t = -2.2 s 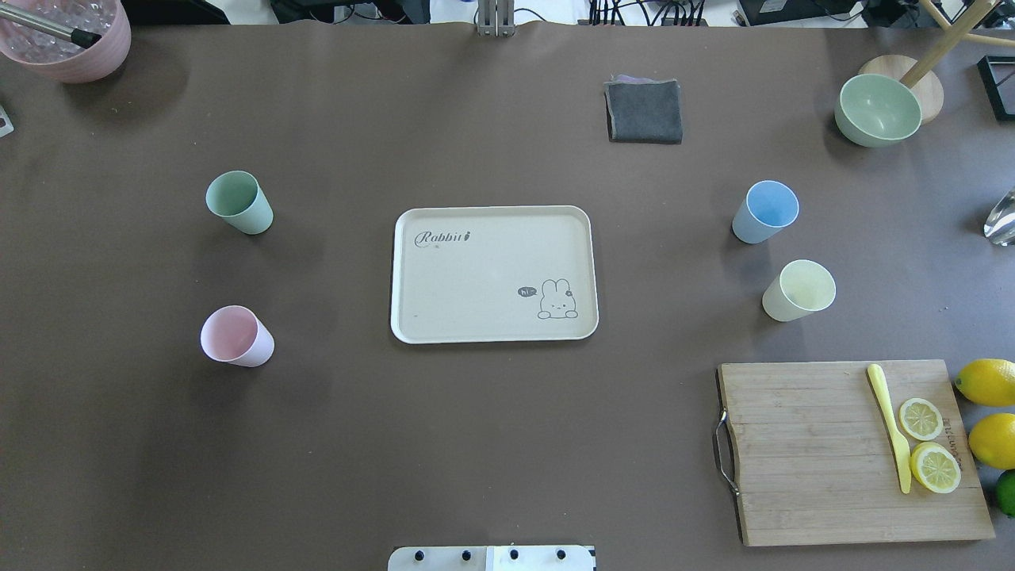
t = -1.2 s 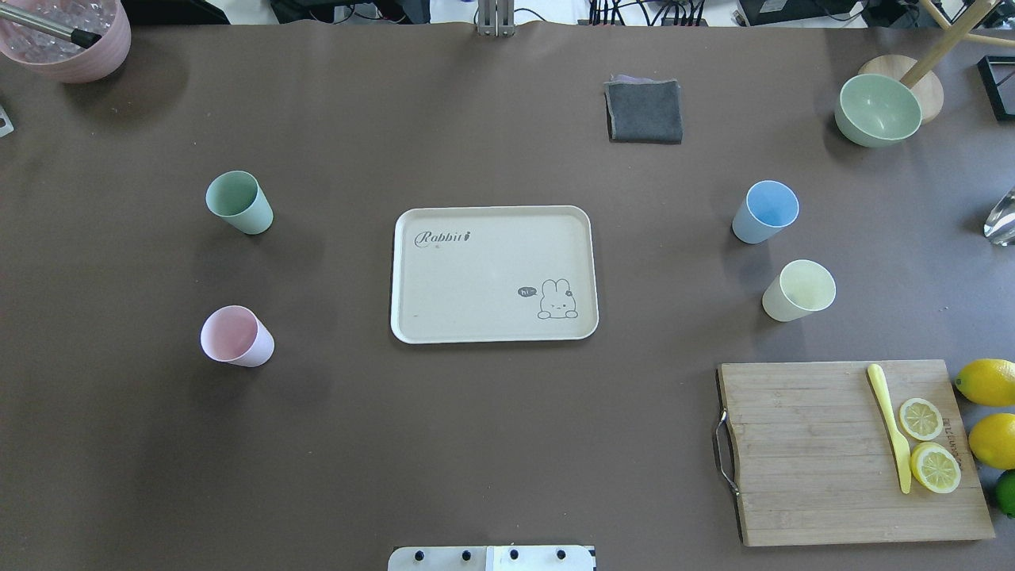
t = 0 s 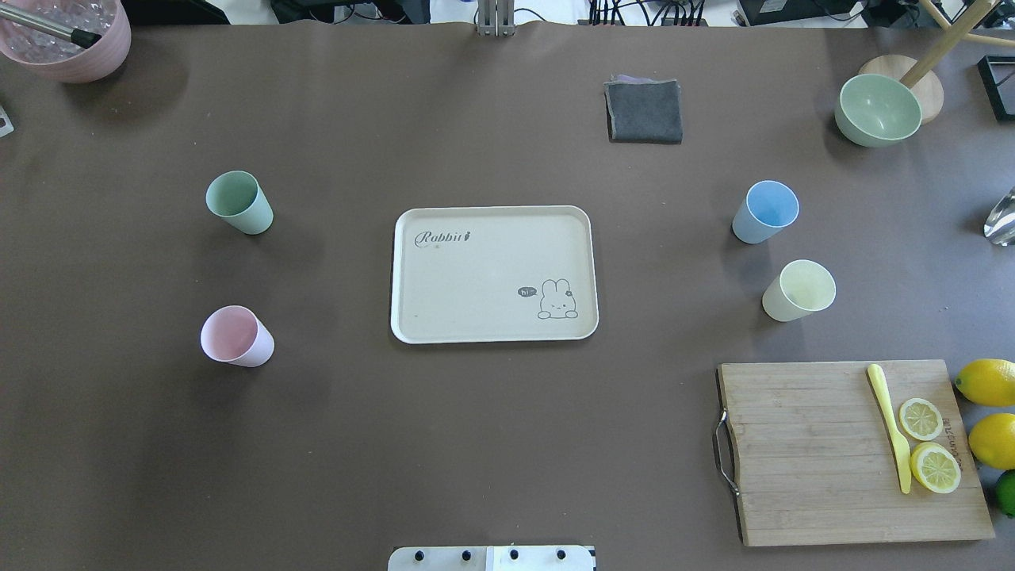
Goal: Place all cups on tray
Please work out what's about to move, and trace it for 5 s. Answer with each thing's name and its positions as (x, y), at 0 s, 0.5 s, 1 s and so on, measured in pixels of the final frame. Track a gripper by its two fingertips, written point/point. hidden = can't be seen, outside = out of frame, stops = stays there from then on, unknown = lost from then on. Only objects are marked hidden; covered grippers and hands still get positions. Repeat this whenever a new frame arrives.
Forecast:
pale yellow cup: (798, 290) (798, 290) (798, 290) (798, 290) (798, 290) (798, 290) (798, 290) (791, 288) (759, 278) (725, 268) (641, 264)
robot's left gripper: outside outside outside outside outside outside outside outside outside outside (34, 205)/(91, 198)
robot's right gripper: outside outside (990, 203)/outside (887, 223)/(947, 223) (828, 252)/(888, 251) (811, 274)/(870, 272) (802, 293)/(859, 290) (808, 297)/(839, 295) (799, 284)/(801, 284) (748, 272)/(749, 272) (663, 268)/(665, 268)

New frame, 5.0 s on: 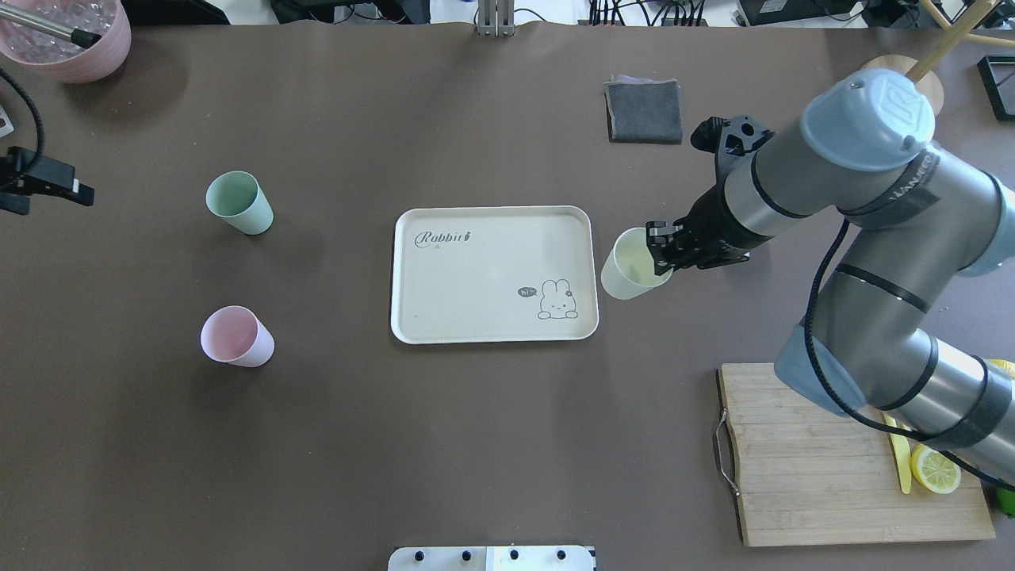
pale yellow cup: (636, 263) (594, 272) (572, 275) (566, 281) (559, 288) stops
pink cup: (236, 336) (236, 336) (236, 336) (236, 336) (236, 336) (236, 336) (236, 337) (235, 337) (236, 337) (261, 309) (307, 278)
robot's left gripper: (39, 208)/(97, 201) (122, 255)/(180, 250) (144, 273)/(202, 269) (145, 274)/(203, 271) (149, 278)/(207, 274) (157, 288)/(216, 286) (171, 321)/(228, 320) (189, 333)/(232, 333) (222, 337)/(224, 337) (222, 316)/(223, 316) (311, 267)/(313, 267)
robot's right gripper: (658, 268)/(660, 269) (615, 276)/(617, 276) (593, 277)/(595, 277) (576, 286)/(578, 286) (578, 290)/(580, 290) (567, 289)/(586, 291) (548, 271)/(607, 278) (557, 259)/(621, 268) (576, 235)/(641, 246) (612, 211)/(677, 224) (700, 194)/(763, 198)

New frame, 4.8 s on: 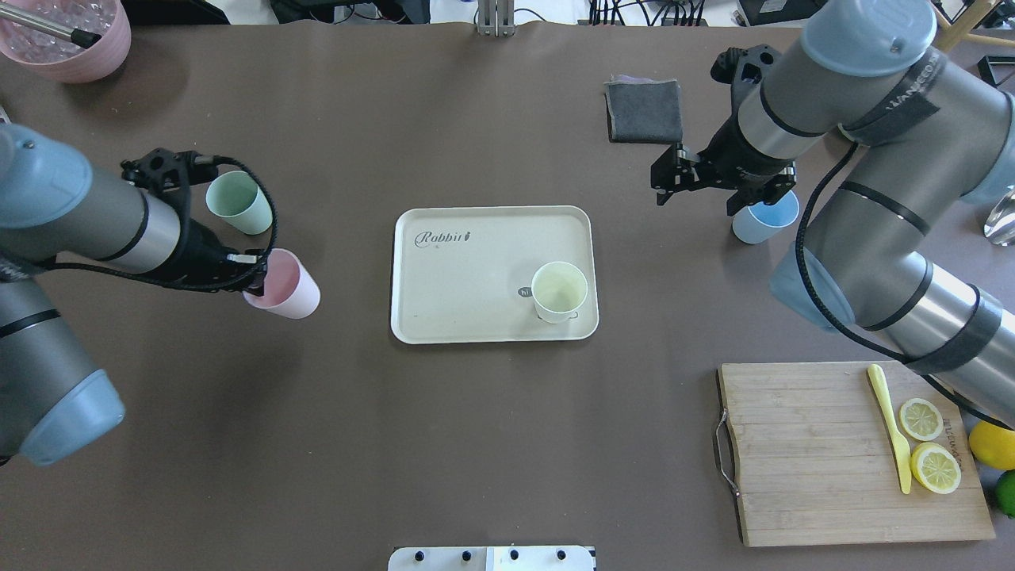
pink cup: (282, 284) (334, 271) (380, 260) (381, 265) (390, 283) (397, 292) (405, 294) (416, 293) stops
robot's left gripper: (262, 289)/(264, 289) (343, 268)/(345, 267) (358, 265)/(360, 265) (357, 268)/(359, 268) (368, 289)/(369, 288) (376, 299)/(377, 299) (385, 299)/(387, 299) (398, 296)/(400, 296) (403, 295)/(405, 294) (402, 291)/(412, 289) (380, 287)/(434, 279)
robot's right gripper: (656, 202)/(720, 211) (732, 188)/(794, 186) (763, 179)/(821, 172) (770, 187)/(828, 181) (774, 197)/(831, 192) (771, 204)/(829, 198) (767, 212)/(823, 206) (764, 214)/(820, 208) (765, 218)/(821, 212) (765, 222)/(820, 215) (776, 221)/(788, 219)

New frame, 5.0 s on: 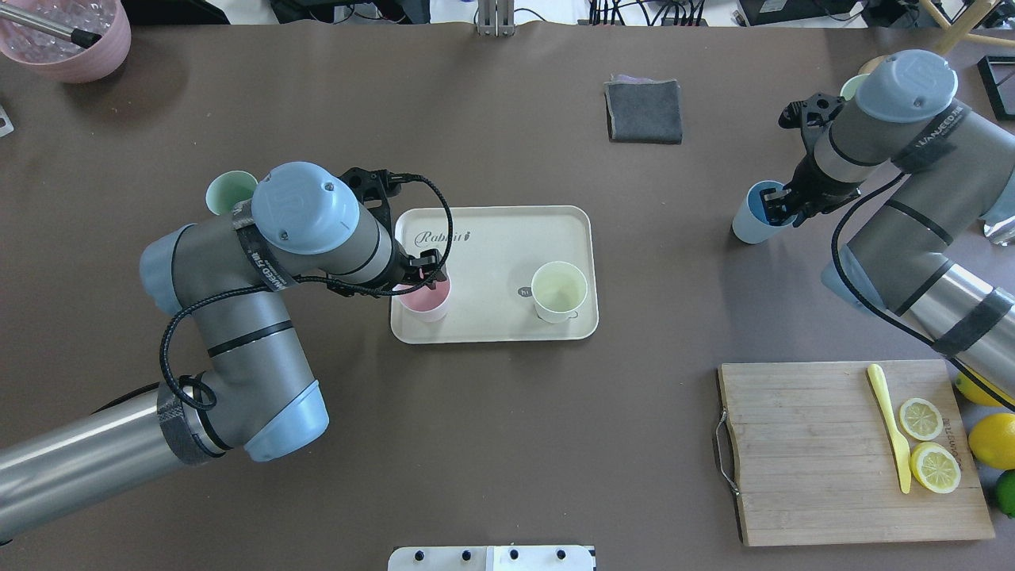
blue cup: (764, 211) (760, 200) (720, 176) (624, 172) (574, 195) (555, 211) (546, 225) stops
green cup: (239, 203) (239, 203) hidden (239, 203) (239, 203) (239, 203) (239, 203) (239, 203) (239, 203) (245, 200) (267, 197)
robot's left gripper: (380, 287)/(435, 279) (372, 267)/(432, 259) (315, 228)/(375, 224) (221, 173)/(282, 177) (171, 143)/(232, 152) (152, 135)/(212, 146) (153, 134)/(210, 146) (169, 153)/(225, 163) (194, 174)/(246, 183) (210, 183)/(248, 190) (239, 185)/(241, 185)
robot's right gripper: (777, 220)/(786, 219) (772, 195)/(775, 195) (732, 161)/(734, 161) (638, 173)/(640, 173) (589, 203)/(592, 203) (570, 224)/(573, 225) (568, 229)/(571, 229) (556, 202)/(593, 205) (565, 154)/(625, 164) (587, 127)/(648, 141) (651, 93)/(712, 110)

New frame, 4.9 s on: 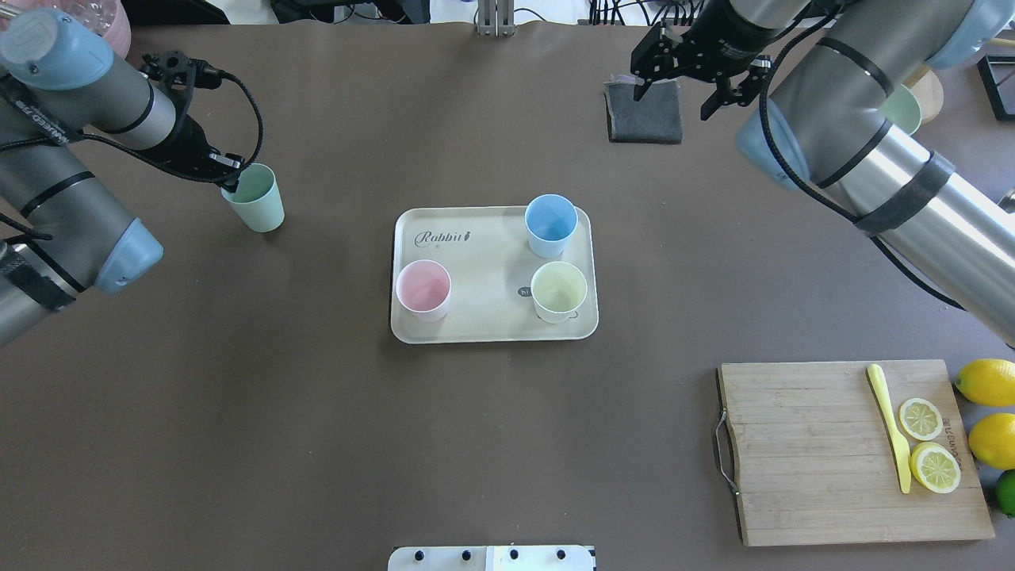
green cup: (254, 197) (314, 199) (375, 201) (421, 206) (431, 217) (431, 224) stops
robot's left gripper: (237, 186)/(240, 186) (271, 155)/(272, 155) (362, 173)/(363, 173) (401, 201)/(403, 201) (413, 212)/(415, 211) (399, 212)/(426, 211) (355, 186)/(413, 181) (208, 157)/(275, 163) outside/(36, 99) outside outside
robot's right gripper: (633, 100)/(695, 117) (724, 83)/(786, 99) (817, 117)/(881, 122) (845, 135)/(907, 137) (844, 136)/(907, 138) (842, 136)/(905, 138) (849, 141)/(912, 143) (895, 168)/(959, 168) outside outside outside

